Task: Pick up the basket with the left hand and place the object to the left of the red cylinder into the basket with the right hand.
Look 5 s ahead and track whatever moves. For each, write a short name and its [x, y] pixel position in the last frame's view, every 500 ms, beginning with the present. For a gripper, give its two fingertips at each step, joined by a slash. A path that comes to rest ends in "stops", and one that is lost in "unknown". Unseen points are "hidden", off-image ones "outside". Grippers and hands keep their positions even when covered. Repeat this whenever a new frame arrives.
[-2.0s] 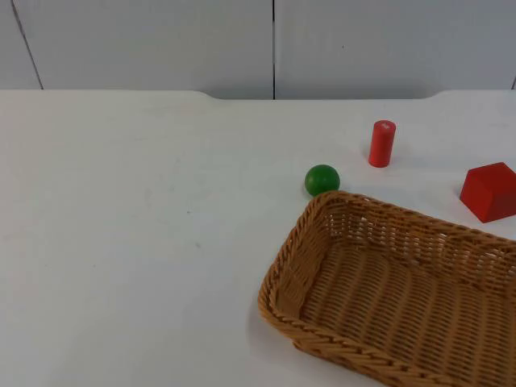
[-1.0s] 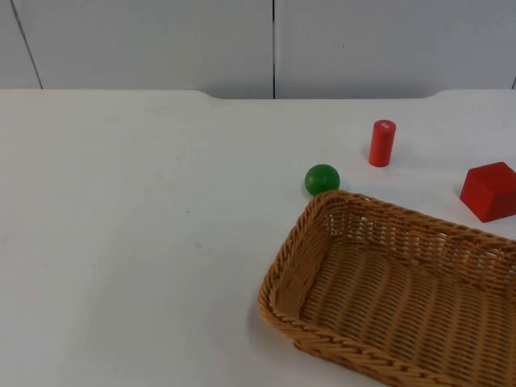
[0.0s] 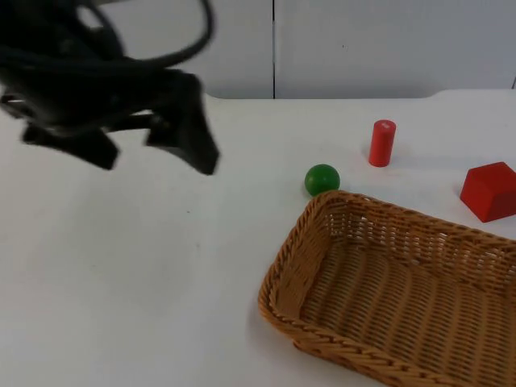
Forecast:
brown wicker basket: [418, 295] [418, 295] [418, 295] [425, 296] [326, 247] [195, 190] [106, 172] [70, 166] [68, 176] [69, 178] [69, 180]
robot's left gripper: [116, 160]/[194, 161] [251, 215]/[321, 227] [283, 275]/[341, 292] [308, 280]/[319, 282] [222, 204]/[232, 204] [27, 236]/[37, 232] outside outside outside stops
robot's right gripper: outside outside outside outside outside outside outside [507, 207]/outside [340, 179]/[394, 150] [291, 195]/[337, 169] [301, 199]/[323, 184]

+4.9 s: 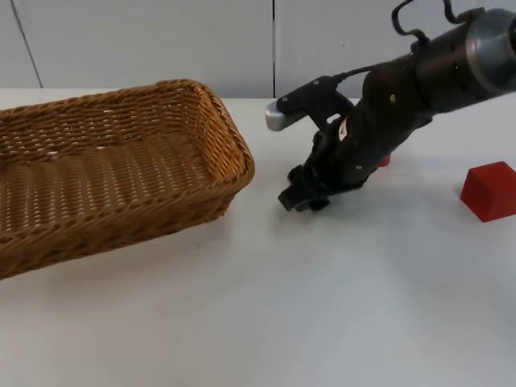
brown wicker basket: [69, 179] [69, 186] [69, 189] [70, 190] [70, 191] [71, 193] [73, 194] [79, 196] [178, 229] [216, 243] [219, 245]
green ball: hidden [364, 79] [348, 55] [331, 31] [165, 174] [178, 170] [198, 183] [213, 193] [294, 251] [326, 267] [329, 267]
robot's left gripper: outside outside outside outside outside outside outside outside [59, 255]/[69, 251] [84, 273]/[124, 258] [18, 177]/[91, 158]
robot's right gripper: [298, 205]/[327, 185] [316, 149]/[341, 134] [368, 55]/[398, 40] [211, 77]/[241, 59] [155, 157]/[185, 134] [139, 2]/outside outside outside outside stops

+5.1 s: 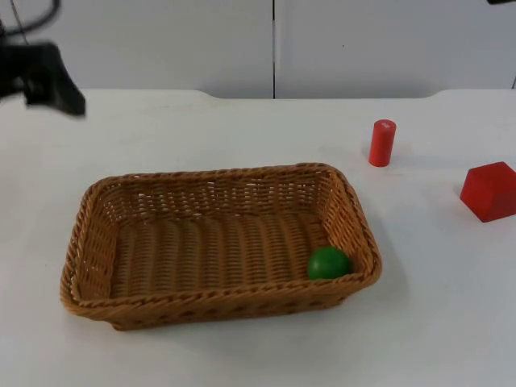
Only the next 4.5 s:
robot's left gripper: outside/[66, 103] outside outside outside outside outside outside stops

